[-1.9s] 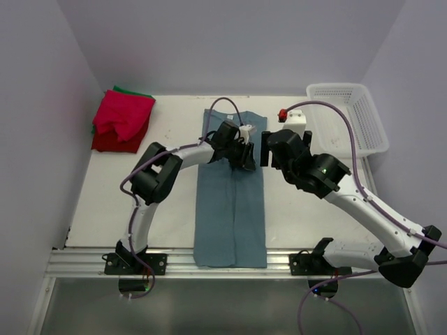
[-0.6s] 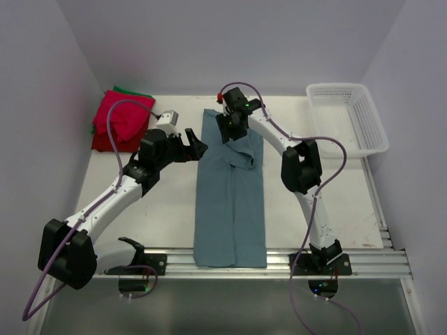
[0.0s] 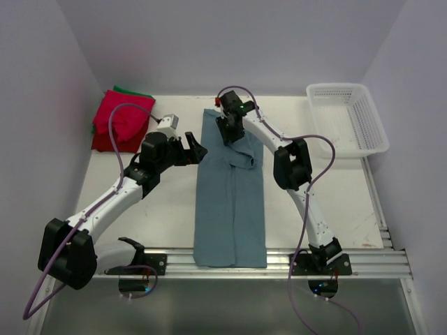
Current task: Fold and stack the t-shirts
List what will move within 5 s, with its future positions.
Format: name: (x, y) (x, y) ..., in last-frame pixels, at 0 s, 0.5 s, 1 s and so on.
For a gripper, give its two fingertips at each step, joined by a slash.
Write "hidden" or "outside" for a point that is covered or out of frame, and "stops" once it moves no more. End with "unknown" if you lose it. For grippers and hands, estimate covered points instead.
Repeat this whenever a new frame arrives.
robot's right gripper: (226, 143)/(232, 141) (232, 142)/(233, 142) (232, 144)/(235, 143) (232, 144)/(235, 143) (227, 143)/(231, 142) (228, 143)/(230, 142) (228, 146)/(231, 145) (230, 145)/(230, 145) (243, 125)/(243, 125) (266, 126)/(266, 126) (266, 139)/(284, 137)

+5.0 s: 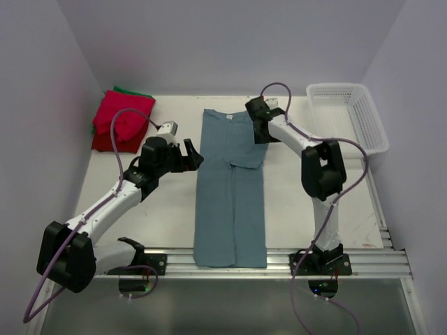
blue-grey t-shirt: (231, 191) (231, 191) (231, 191) (231, 191) (232, 191) (232, 188) (231, 180) (232, 169) (232, 163) (232, 155) (232, 155)
robot's left gripper: (182, 159)/(202, 158) (189, 224)/(207, 227) (192, 253)/(210, 253) (201, 256)/(219, 255) (208, 259)/(220, 259) (202, 271)/(206, 270) (205, 248)/(206, 248) (196, 217)/(197, 217) (202, 187)/(203, 187) (196, 136)/(216, 137) (173, 119)/(197, 116)
robot's right gripper: (267, 141)/(285, 139) (258, 196)/(276, 196) (262, 236)/(279, 239) (262, 251)/(276, 256) (261, 257)/(263, 258) (261, 258)/(262, 258) (258, 240)/(258, 240) (259, 212)/(259, 212) (263, 188)/(263, 188) (245, 136)/(266, 138) (265, 129)/(289, 132)

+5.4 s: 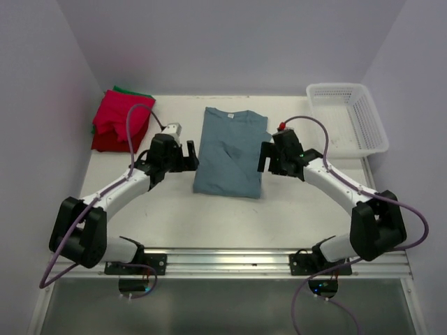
blue-grey t-shirt: (233, 154) (233, 154) (233, 154) (234, 157) (235, 161) (237, 163) (237, 163) (235, 165) (232, 170) (230, 166) (230, 151)
robot's left gripper: (176, 162)/(198, 162) (181, 190)/(200, 189) (188, 185)/(206, 185) (198, 185)/(210, 185) (200, 201)/(205, 201) (194, 203)/(207, 201) (204, 199)/(215, 198) (210, 202)/(210, 202) (203, 206)/(203, 206) (198, 174)/(198, 174) (200, 136)/(200, 136)
robot's right gripper: (259, 168)/(281, 170) (252, 194)/(272, 198) (246, 192)/(261, 197) (256, 194)/(256, 194) (260, 200)/(261, 200) (262, 202)/(262, 202) (262, 203)/(262, 203) (261, 204)/(261, 204) (263, 202)/(264, 202) (258, 170)/(258, 170) (250, 137)/(250, 137)

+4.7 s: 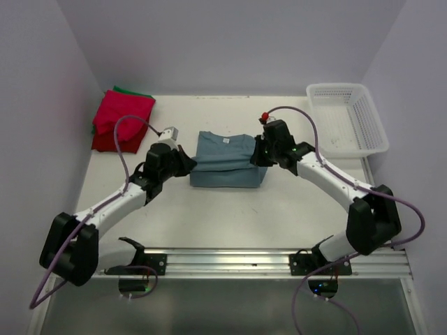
blue-grey t-shirt: (228, 161) (232, 144) (235, 131) (235, 131) (235, 131) (241, 164) (240, 182) stops
robot's left gripper: (195, 162)/(195, 162) (207, 116)/(210, 116) (193, 106)/(208, 103) (197, 110)/(211, 109) (203, 119)/(214, 116) (194, 147)/(206, 141) (194, 188)/(210, 185) (197, 187)/(212, 187) (194, 206)/(211, 202) (202, 199)/(217, 194) (214, 191)/(227, 185)
robot's right gripper: (253, 160)/(253, 160) (253, 125)/(254, 125) (255, 130)/(276, 133) (240, 123)/(240, 123) (229, 129)/(229, 129) (234, 161)/(234, 161) (232, 184)/(232, 184) (224, 157)/(227, 157) (241, 172)/(241, 172) (244, 188)/(244, 188) (243, 188)/(243, 188)

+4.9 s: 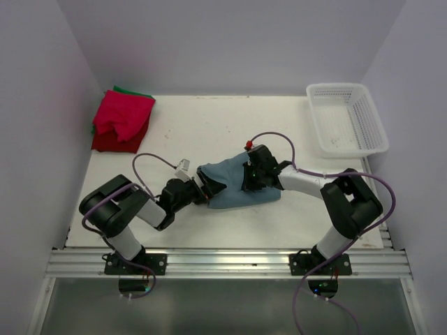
blue-grey t-shirt: (240, 182) (241, 181) (243, 182) (250, 185) (258, 190) (261, 192) (248, 185) (226, 172) (185, 131) (145, 97) (130, 101)
robot's left gripper: (213, 192)/(225, 186) (219, 187)/(231, 181) (202, 186)/(222, 178) (215, 177)/(234, 171) (230, 184)/(247, 179) (240, 191)/(248, 187) (238, 190)/(240, 189) (206, 164)/(207, 164) (180, 125)/(182, 124) (129, 77)/(130, 76) (118, 107)/(119, 106)
robot's right gripper: (243, 188)/(243, 188) (243, 187)/(243, 187) (244, 187)/(244, 187) (248, 189)/(248, 189) (249, 189)/(249, 189) (249, 190)/(249, 190) (250, 189)/(250, 189) (250, 163)/(264, 160) (256, 180)/(268, 178) (260, 188)/(271, 186) (261, 190)/(272, 188)

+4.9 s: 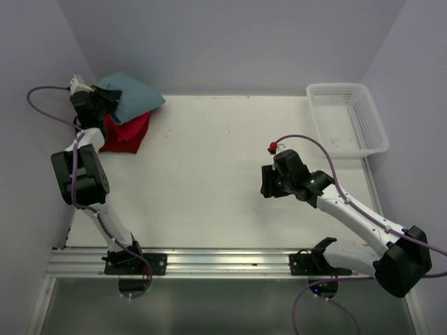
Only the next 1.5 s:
blue-grey t-shirt: (131, 98) (128, 109) stops
robot's left gripper: (119, 93)/(120, 92) (103, 121)/(112, 106) (79, 128)/(85, 104) (149, 126)/(167, 121)
robot's right gripper: (262, 191)/(272, 189) (260, 188)/(272, 186) (258, 188)/(271, 186) (252, 186)/(273, 181)

